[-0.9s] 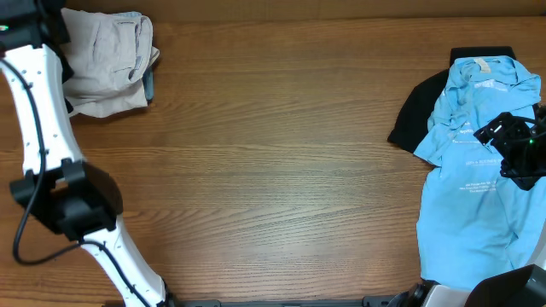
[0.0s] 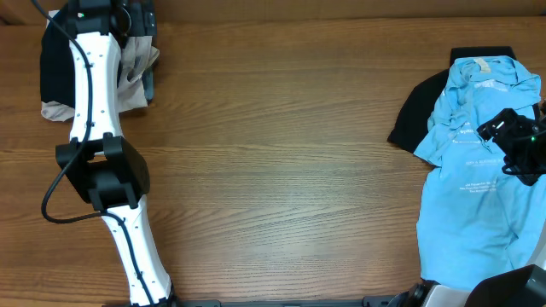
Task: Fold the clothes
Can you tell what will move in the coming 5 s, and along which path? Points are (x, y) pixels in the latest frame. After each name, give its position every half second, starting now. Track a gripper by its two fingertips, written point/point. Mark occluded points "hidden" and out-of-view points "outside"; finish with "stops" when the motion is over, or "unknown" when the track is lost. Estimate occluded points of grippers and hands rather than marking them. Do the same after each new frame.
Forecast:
robot's left gripper: (102, 19)/(146, 17) outside outside outside outside outside outside outside outside outside (121, 78)/(180, 84)
robot's right gripper: (479, 130)/(508, 160) (467, 114)/(503, 137) (430, 122)/(482, 131) (424, 117)/(474, 126) (406, 131)/(454, 130) (390, 170)/(433, 168) (393, 173)/(436, 172) stops

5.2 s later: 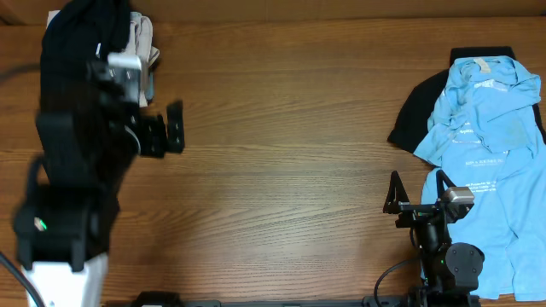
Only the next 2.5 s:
robot's left gripper: (122, 96)/(180, 102) (141, 150)/(192, 156) (147, 170)/(196, 175) (155, 179)/(201, 183) stops

